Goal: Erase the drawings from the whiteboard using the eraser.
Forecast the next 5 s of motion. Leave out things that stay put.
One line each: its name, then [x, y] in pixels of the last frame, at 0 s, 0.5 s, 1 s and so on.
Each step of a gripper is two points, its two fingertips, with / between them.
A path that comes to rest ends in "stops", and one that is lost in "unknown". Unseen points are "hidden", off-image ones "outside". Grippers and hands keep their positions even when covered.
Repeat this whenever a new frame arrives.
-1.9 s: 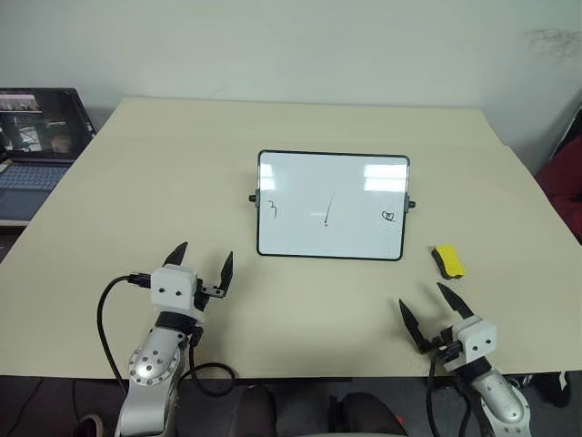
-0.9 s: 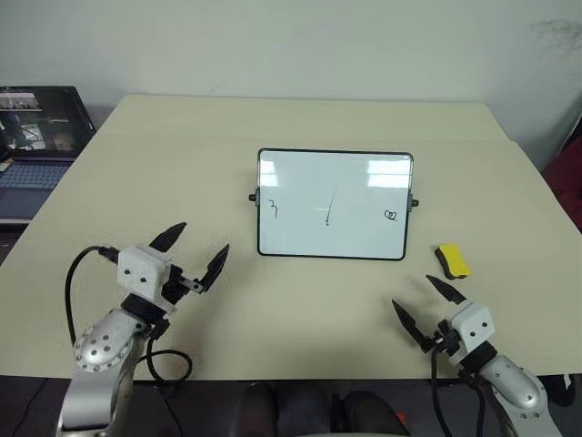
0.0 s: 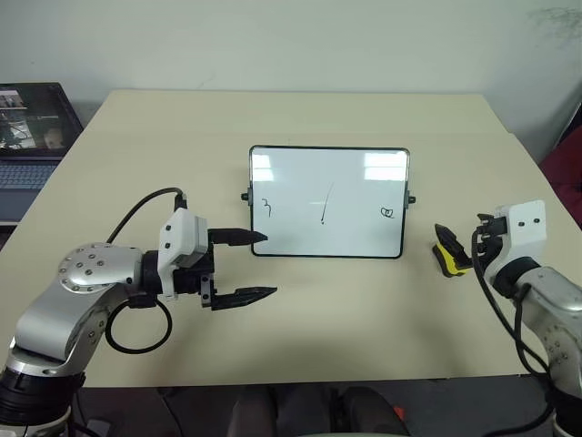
yellow and black eraser: [448, 259] [448, 259] [448, 259] [448, 259] [448, 259] [447, 258] [452, 226] [423, 195] [353, 188] [297, 186] [272, 187]
left gripper: [268, 239]/[277, 289] [284, 249]/[287, 304] [294, 249]/[296, 305] [293, 249]/[296, 303] [293, 249]/[296, 302] [291, 246]/[296, 299] [261, 226]/[280, 268] [211, 219]/[246, 243] [198, 220]/[234, 241] [188, 219]/[224, 239] [193, 219]/[226, 241]
right gripper: [436, 224]/[486, 218] [432, 248]/[482, 240] [432, 251]/[479, 242] [430, 252]/[473, 243] [433, 249]/[460, 245] [431, 246]/[455, 244] [435, 214]/[460, 212] [402, 187]/[430, 179] [333, 185]/[355, 172] [282, 188]/[299, 172] [263, 191]/[276, 174]

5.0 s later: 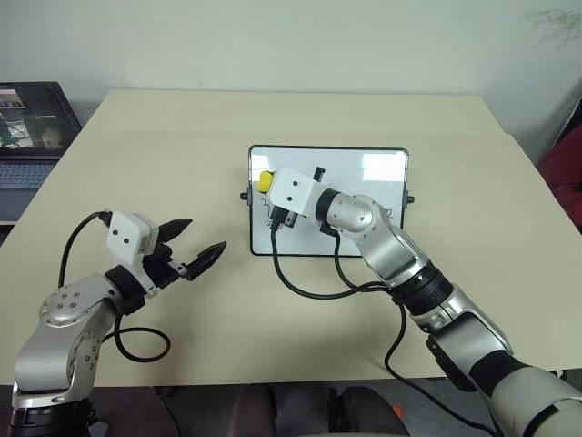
yellow and black eraser: [272, 187] [263, 190] [268, 215] [270, 213] [272, 210] [274, 208] [328, 223] [383, 237] [384, 229] [367, 211] [349, 192]
left gripper: [193, 219]/[226, 241] [200, 222]/[233, 245] [205, 224]/[236, 249] [208, 226]/[239, 250] [212, 227]/[242, 252] [216, 229]/[246, 253] [224, 223]/[254, 249] [233, 218]/[262, 244] [238, 215]/[266, 244] [243, 215]/[270, 245] [248, 214]/[274, 246]
right gripper: [263, 191]/[276, 174] [255, 196]/[266, 178] [260, 220]/[270, 203] [262, 219]/[272, 201] [265, 217]/[273, 199] [266, 216]/[275, 198] [315, 224]/[330, 210] [363, 231]/[386, 222] [364, 223]/[387, 214] [347, 206]/[369, 195] [331, 188]/[351, 177]

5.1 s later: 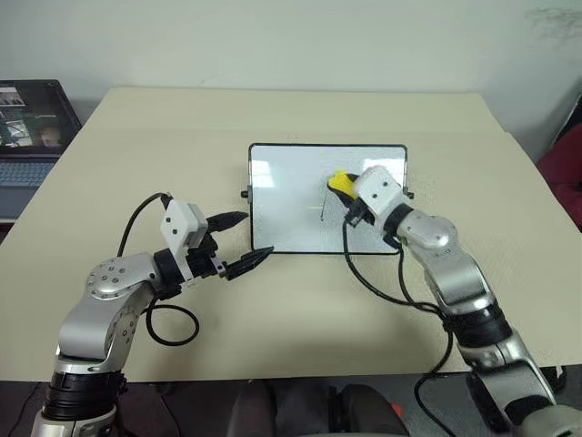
yellow and black eraser: [345, 188] [331, 182] [325, 192] [320, 168] [322, 185] [322, 185] [374, 234] [404, 249] [394, 217] [391, 199] [383, 196]
left gripper: [248, 214]/[275, 247] [248, 221]/[272, 255] [247, 224]/[270, 256] [246, 223]/[269, 256] [244, 224]/[267, 256] [249, 221]/[273, 254] [261, 217]/[284, 251] [268, 216]/[291, 250] [272, 220]/[295, 254] stops
right gripper: [328, 186]/[348, 174] [318, 183]/[336, 169] [311, 194]/[328, 179] [303, 168]/[324, 152] [308, 188]/[326, 172] [303, 183]/[323, 169] [355, 227]/[377, 219] [386, 239]/[410, 235] [375, 208]/[399, 202] [375, 192]/[398, 186] [369, 191]/[390, 185]

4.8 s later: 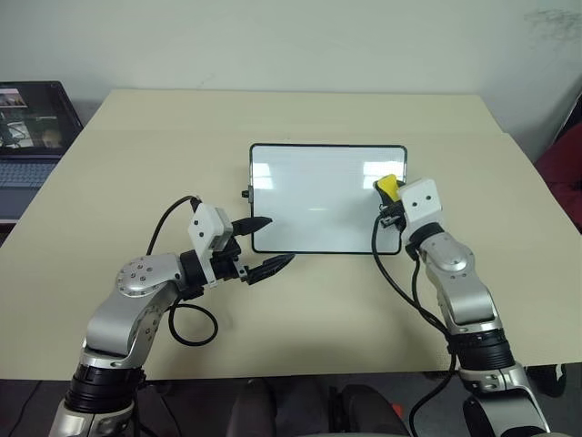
yellow and black eraser: [389, 191] [375, 204] [382, 189] [384, 192] [380, 220] [384, 192] [391, 203] [380, 225] [362, 217] [334, 222] [400, 223]
right gripper: [375, 186]/[397, 180] [360, 199]/[381, 193] [367, 185]/[389, 178] [370, 186]/[393, 182] [367, 215]/[389, 211] [370, 188]/[394, 183] [378, 198]/[401, 195] [368, 222]/[389, 216] [350, 215]/[370, 207] [321, 222]/[340, 211] [385, 220]/[407, 212]

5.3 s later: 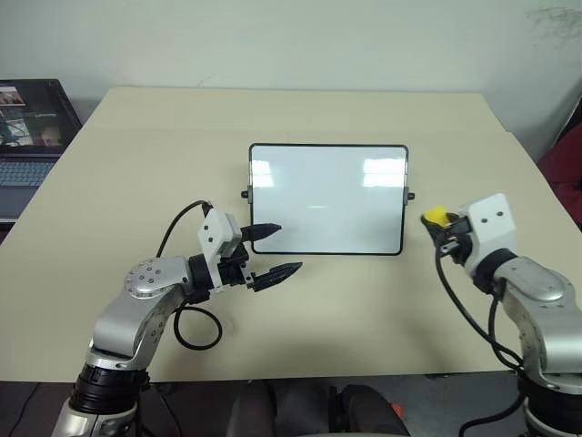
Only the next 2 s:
yellow and black eraser: [439, 224] [456, 243] [453, 246] [449, 249] [449, 249]
left gripper: [282, 227]/[303, 263] [297, 232]/[314, 273] [311, 243]/[323, 291] [304, 232]/[320, 276] [271, 213]/[303, 242]
right gripper: [423, 219]/[447, 213] [441, 237]/[464, 231] [439, 237]/[465, 230] [423, 243]/[457, 232] [400, 249]/[440, 236]

